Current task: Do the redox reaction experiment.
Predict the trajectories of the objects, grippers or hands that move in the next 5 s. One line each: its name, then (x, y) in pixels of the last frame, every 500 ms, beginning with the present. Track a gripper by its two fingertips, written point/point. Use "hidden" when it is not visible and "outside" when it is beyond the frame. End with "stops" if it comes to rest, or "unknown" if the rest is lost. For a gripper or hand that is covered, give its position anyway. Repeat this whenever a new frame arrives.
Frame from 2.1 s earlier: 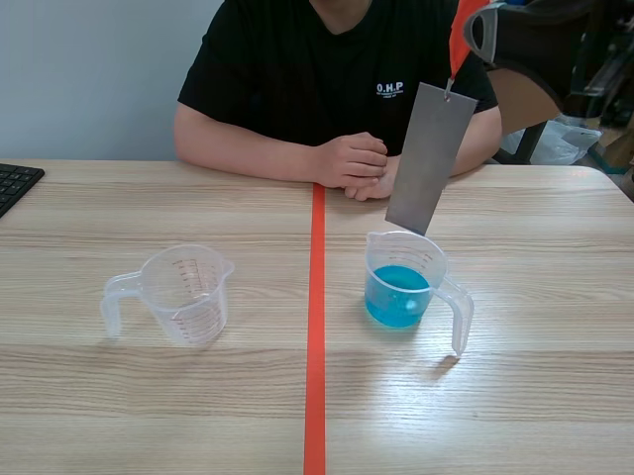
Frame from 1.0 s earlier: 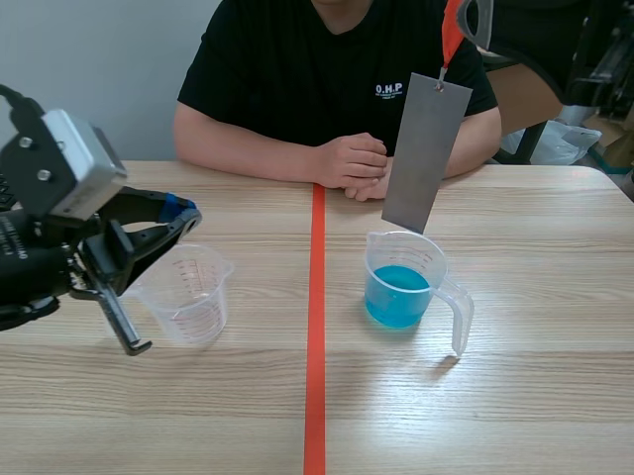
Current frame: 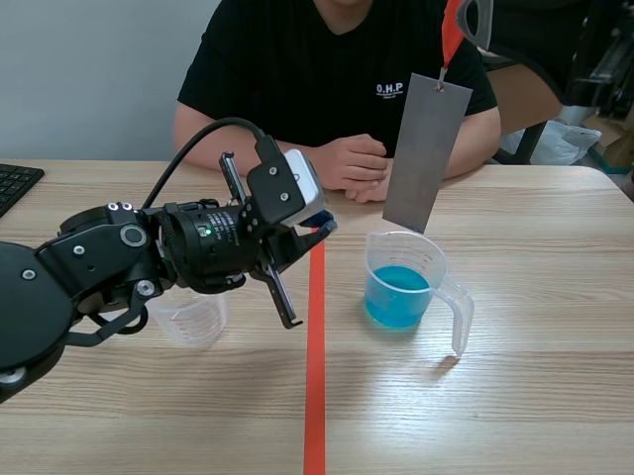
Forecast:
metal strip with red tag: (427, 144) (427, 144) (427, 144) (427, 144) (427, 144) (427, 144) (428, 144) (428, 144) (432, 127) (373, 104) (254, 71)
robot's left gripper: (330, 223)/(330, 223) (345, 229)/(345, 229) (363, 214)/(363, 214) (366, 214)/(366, 214) (366, 214)/(366, 214) (293, 229)/(293, 229) (57, 269)/(57, 269) outside outside stops
robot's right gripper: (470, 6)/(472, 5) (470, 6)/(472, 5) (470, 6)/(472, 5) (470, 6)/(472, 5) (470, 6)/(472, 5) (470, 6)/(472, 5) (470, 6)/(472, 5) (470, 6)/(472, 5) outside outside outside

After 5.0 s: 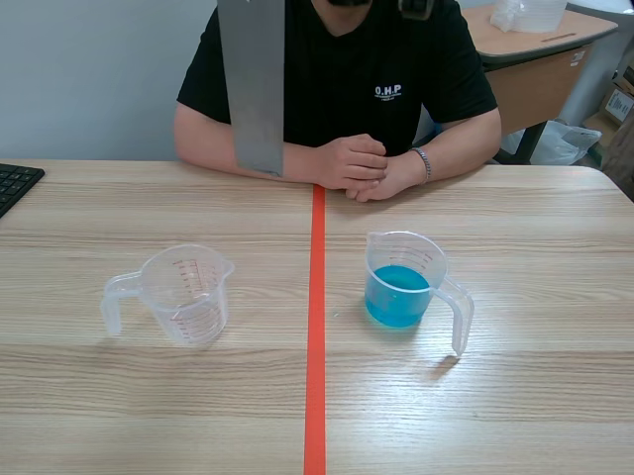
metal strip with red tag: (254, 71) (193, 114) (132, 156) (144, 183) (162, 207) (170, 232) (179, 257) (167, 291) (159, 300) stops
robot's right gripper: outside outside (56, 16)/(59, 14) (87, 52)/(89, 50) (129, 96)/(131, 94) (138, 155)/(140, 154) (152, 187)/(154, 185) (119, 221)/(166, 163) outside/(74, 205) (153, 212)/(235, 122) (339, 275)/(407, 189)

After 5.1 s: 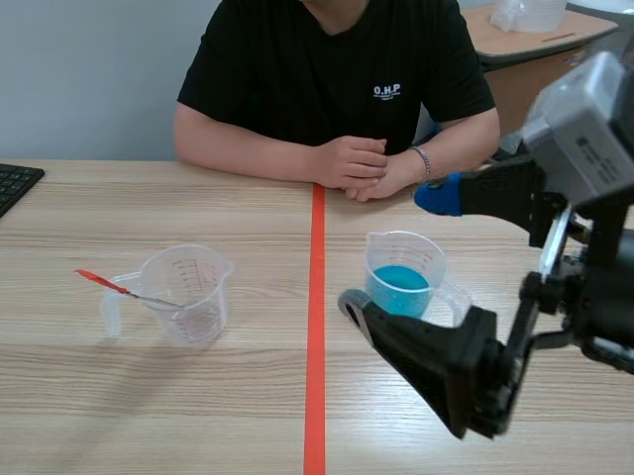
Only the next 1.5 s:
robot's left gripper: outside outside outside/(53, 345) (29, 173)/(98, 266)
robot's right gripper: (354, 296)/(421, 203) (401, 311)/(472, 210) stops

